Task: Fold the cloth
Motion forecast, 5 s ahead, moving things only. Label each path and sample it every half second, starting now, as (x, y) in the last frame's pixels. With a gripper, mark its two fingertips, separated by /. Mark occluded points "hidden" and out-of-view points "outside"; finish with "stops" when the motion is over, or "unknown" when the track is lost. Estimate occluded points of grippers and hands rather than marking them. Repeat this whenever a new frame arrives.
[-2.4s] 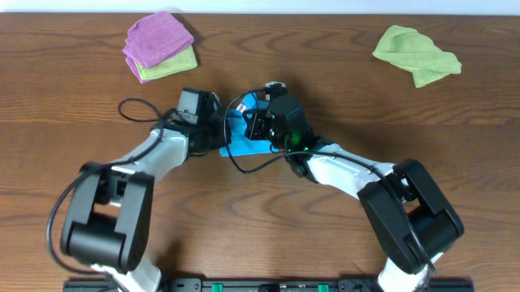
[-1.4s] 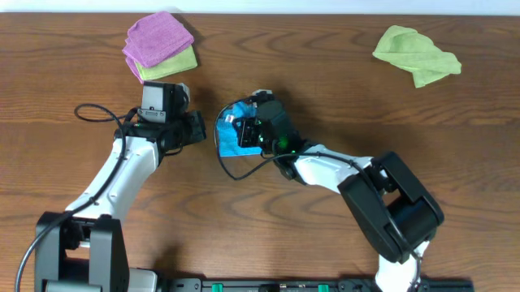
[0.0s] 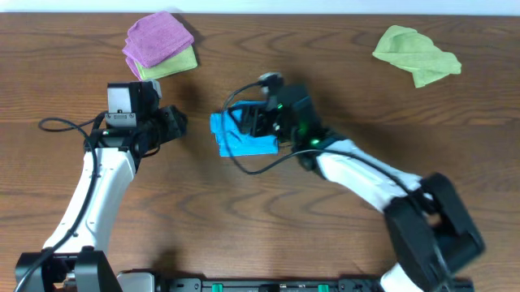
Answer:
blue cloth: (247, 128) (247, 128) (247, 128) (247, 128) (247, 128) (248, 128) (248, 127) (247, 112) (235, 58) (212, 10) (188, 8)
robot's left gripper: (172, 123)/(187, 117) (179, 126)/(207, 116) (188, 139)/(214, 126) (207, 155)/(230, 141) (215, 160)/(235, 141) (225, 155)/(243, 136) (233, 144)/(240, 136) (241, 132)/(241, 131) (221, 38)/(221, 37) (190, 9)/(190, 9) outside
robot's right gripper: (232, 108)/(253, 106) (282, 141)/(318, 133) (326, 191)/(363, 181) (332, 210)/(367, 203) stops

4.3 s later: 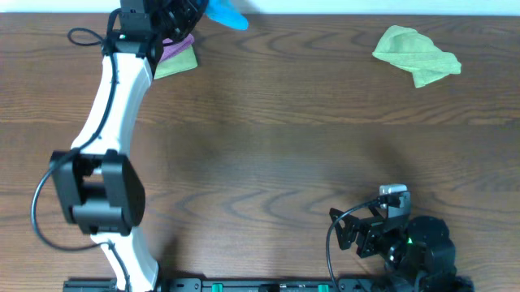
blue cloth: (222, 11) (197, 9) (178, 7) (170, 12) (167, 19) (159, 24) (158, 28) (151, 30) stops
robot's left gripper: (203, 3)/(203, 3) outside (165, 1)/(165, 0) (158, 4)/(159, 4) (160, 26)/(160, 25) (146, 40)/(146, 40) (145, 49)/(149, 46) (125, 61)/(136, 51) (114, 50)/(130, 36) (117, 26)/(120, 23) outside

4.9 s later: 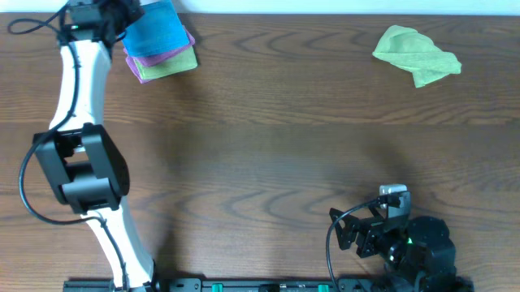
robot's left gripper: (139, 0)/outside (149, 27)/(149, 27) (154, 40)/(154, 39) (149, 43)/(163, 35) (132, 36)/(163, 23) (119, 39)/(155, 27) (126, 63)/(162, 51) (113, 81)/(155, 75) (119, 123)/(161, 121) (130, 177)/(172, 178) (132, 200)/(172, 199)

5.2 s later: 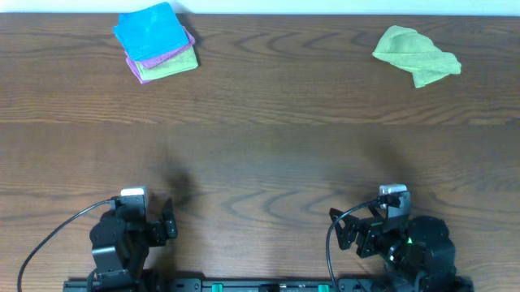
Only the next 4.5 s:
robot's right gripper: (332, 211)/(367, 204) (332, 211)/(367, 204) (332, 211)/(367, 204) (332, 211)/(367, 204) (339, 203)/(377, 196) (352, 204)/(394, 196) (363, 199)/(405, 197) stops

